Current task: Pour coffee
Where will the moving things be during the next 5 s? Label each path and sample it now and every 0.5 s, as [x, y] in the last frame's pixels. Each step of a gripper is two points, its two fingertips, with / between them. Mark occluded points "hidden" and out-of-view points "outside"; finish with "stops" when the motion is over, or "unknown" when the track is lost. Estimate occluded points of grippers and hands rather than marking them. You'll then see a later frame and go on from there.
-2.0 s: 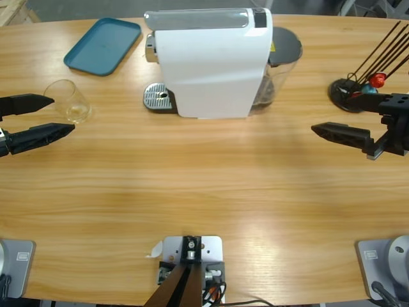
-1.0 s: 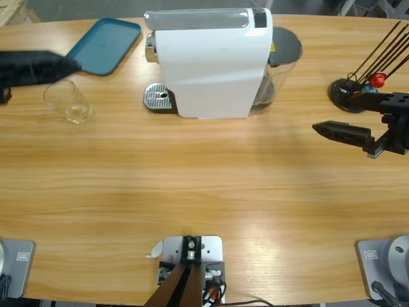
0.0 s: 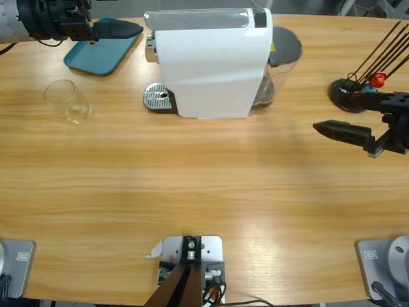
silver coffee machine lever: [196, 19] [196, 19] [196, 19] [196, 18] [243, 6] stops
left gripper: [144, 29]/[139, 28] [147, 23]/[142, 22] [147, 22]/[142, 20] [146, 18]/[141, 17] outside outside [40, 54]/[35, 52] [40, 73]/[9, 54] [48, 88]/[13, 68] [62, 107]/[30, 90] [62, 107]/[30, 90]
right gripper: [313, 125]/[348, 98] [313, 125]/[348, 98] [313, 125]/[348, 98] [313, 125]/[348, 98] [313, 125]/[348, 98] [313, 125]/[348, 98] [313, 125]/[348, 98] [343, 108]/[384, 86] [352, 88]/[391, 76] [355, 83]/[389, 73] [371, 67]/[395, 70]

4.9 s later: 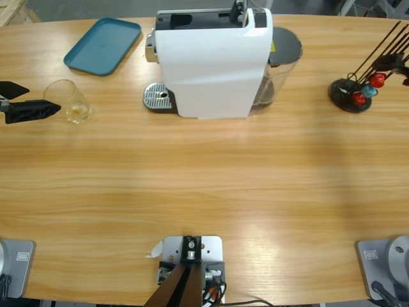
red coffee capsule: [377, 80] [377, 80] [377, 80] [377, 80] [377, 80] [377, 80] [377, 80] [377, 80] [378, 79] [388, 66] [401, 51]
right gripper: [372, 66]/[396, 69] [367, 71]/[390, 72] [362, 76]/[383, 75] [364, 79]/[383, 78] [366, 80]/[382, 77] [367, 82]/[378, 75] [365, 82]/[376, 75] [365, 82]/[376, 75] [368, 81]/[377, 74] [379, 69]/[387, 62] [392, 54]/[399, 47]

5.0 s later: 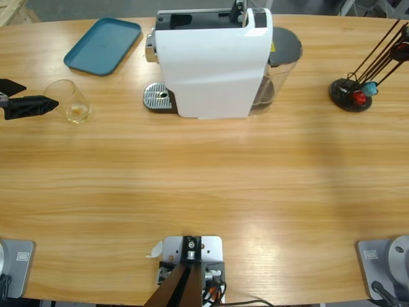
red coffee capsule: [401, 51] hidden hidden [362, 3] [211, 3] hidden hidden [162, 1] [169, 2] [173, 6] [175, 8]
right gripper: [392, 54]/[399, 47] outside outside [360, 12]/[364, 0] [213, 14]/[212, 1] outside outside [167, 6]/[166, 0] [174, 7]/[173, 2] [175, 18]/[175, 7] [175, 25]/[177, 11]

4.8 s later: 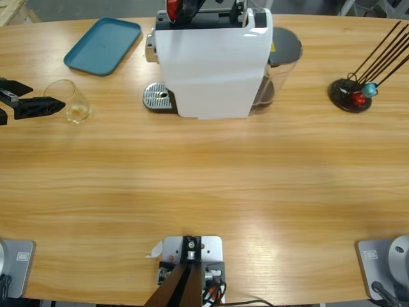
silver coffee machine lever: [243, 6] [244, 6] [245, 6] [244, 6] [244, 6] [244, 6] [244, 6] [241, 6] [233, 5] hidden hidden

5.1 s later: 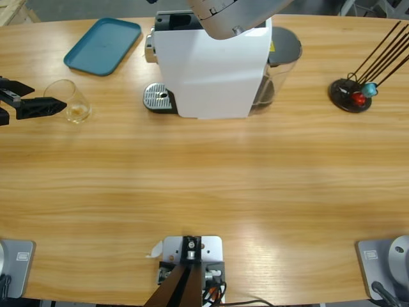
left gripper: [67, 105]/[35, 90] [67, 105]/[35, 90] [67, 105]/[35, 90] [67, 105]/[35, 90] [67, 105]/[35, 90] [68, 105]/[36, 90] [71, 107]/[40, 92] [56, 101]/[24, 88] [68, 95]/[50, 90] [78, 97]/[61, 91] [88, 98]/[71, 92]
right gripper: outside outside [169, 10]/[171, 3] [166, 13]/[167, 6] [162, 18]/[163, 11] [161, 28]/[166, 14] [187, 56]/[208, 19] [293, 123]/[335, 84] [313, 139]/[353, 101] [312, 143]/[350, 105] [311, 146]/[348, 108]

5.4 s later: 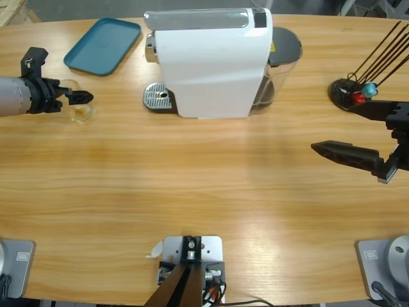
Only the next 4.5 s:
clear glass cup: [73, 100] [93, 103] [125, 67] [138, 75] [149, 81] [151, 84] [151, 84] [147, 82] stops
left gripper: [94, 97]/[78, 91] [112, 101]/[93, 93] [143, 68]/[125, 56] [155, 76]/[138, 63] [165, 83]/[150, 69] [167, 88]/[152, 72] [162, 90]/[146, 73] [146, 90]/[129, 70] [132, 90]/[118, 77] [118, 91]/[109, 85]

